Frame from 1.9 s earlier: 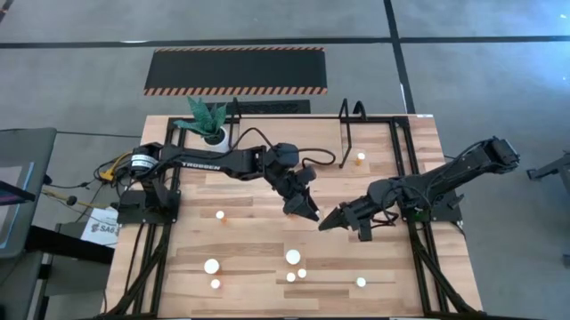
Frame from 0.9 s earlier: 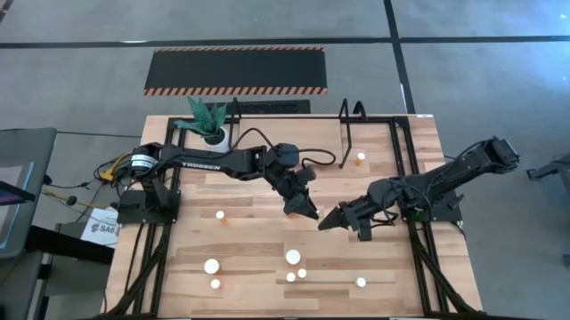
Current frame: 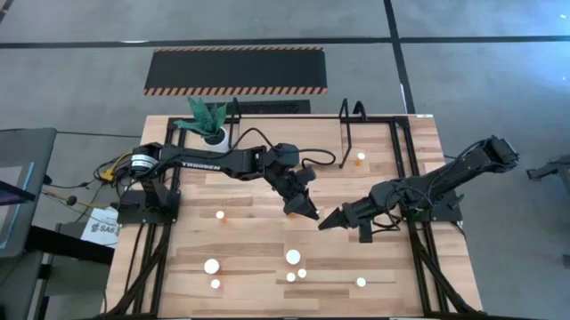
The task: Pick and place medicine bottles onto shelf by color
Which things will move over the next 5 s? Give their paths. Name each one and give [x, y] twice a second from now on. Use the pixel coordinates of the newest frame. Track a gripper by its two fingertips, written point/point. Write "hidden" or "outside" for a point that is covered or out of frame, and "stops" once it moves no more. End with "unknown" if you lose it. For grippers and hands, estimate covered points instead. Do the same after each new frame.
small yellow medicine bottle: [319, 216] [320, 199] [310, 175] [300, 151] hidden hidden hidden hidden hidden hidden hidden
robot's left gripper: [318, 215]/[318, 218] [319, 197]/[319, 199] [311, 161]/[312, 163] [296, 141]/[299, 143] [271, 118]/[274, 122] [262, 127]/[265, 131] [257, 125]/[259, 130] [260, 124]/[263, 130] [261, 123]/[263, 128] [258, 120]/[260, 125] [257, 119]/[259, 124]
robot's right gripper: [321, 229]/[320, 228] [327, 227]/[326, 220] [356, 210]/[354, 195] [380, 209]/[375, 193] [370, 209]/[365, 194] stops

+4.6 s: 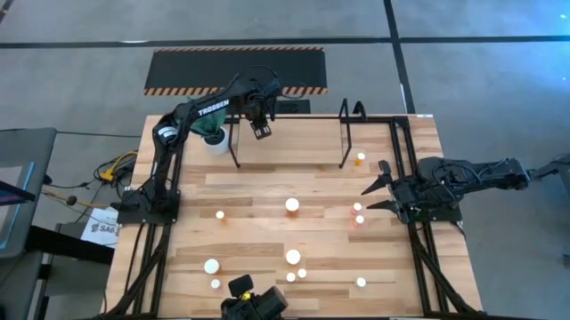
robot's left gripper: [257, 120]/[259, 125] [255, 120]/[257, 125] [254, 118]/[256, 123] [254, 119]/[256, 124] [254, 118]/[256, 123] [254, 120]/[257, 126] [253, 118]/[258, 126] [256, 109]/[260, 118] [262, 129]/[267, 139] [240, 187]/[247, 197] [218, 209]/[230, 217]

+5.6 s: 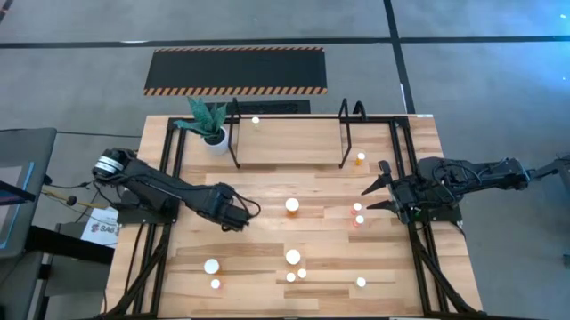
robot's left gripper: [213, 208]/[227, 215] [215, 211]/[228, 218] [219, 214]/[225, 218] [232, 210]/[237, 213] [250, 190]/[255, 193] [264, 167]/[267, 171] [269, 149]/[272, 154] [269, 137]/[271, 142] [270, 128]/[271, 133] stops

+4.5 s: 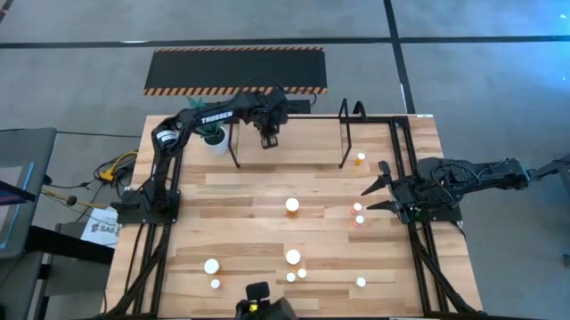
robot's left gripper: [269, 126]/[271, 131] [270, 124]/[271, 129] [270, 124]/[271, 130] [272, 124]/[272, 129] [270, 126]/[271, 131] [271, 125]/[272, 130] [271, 124]/[273, 130] [274, 121]/[275, 126] [280, 117]/[281, 123] [292, 135]/[293, 142] [295, 173]/[296, 180]

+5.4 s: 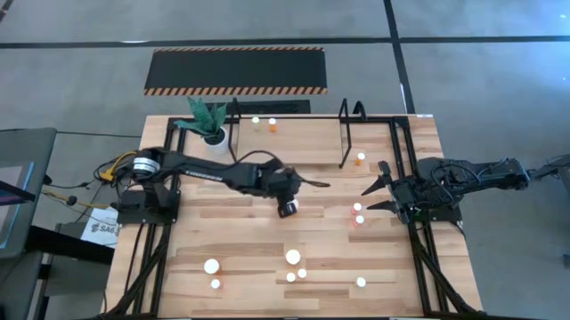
large orange medicine bottle: [292, 207] [292, 207] [292, 207] [292, 207] [292, 207] [297, 207] [300, 183] [299, 149] [291, 134] [290, 132] [289, 129]
robot's left gripper: [291, 185]/[293, 193] [291, 190]/[296, 208] [291, 194]/[295, 211] [293, 196]/[298, 212] [294, 198]/[298, 214] [298, 201]/[301, 210] [308, 176]/[311, 186] [299, 142]/[304, 150] [290, 131]/[297, 136] [290, 127]/[297, 132] [288, 123]/[295, 128]

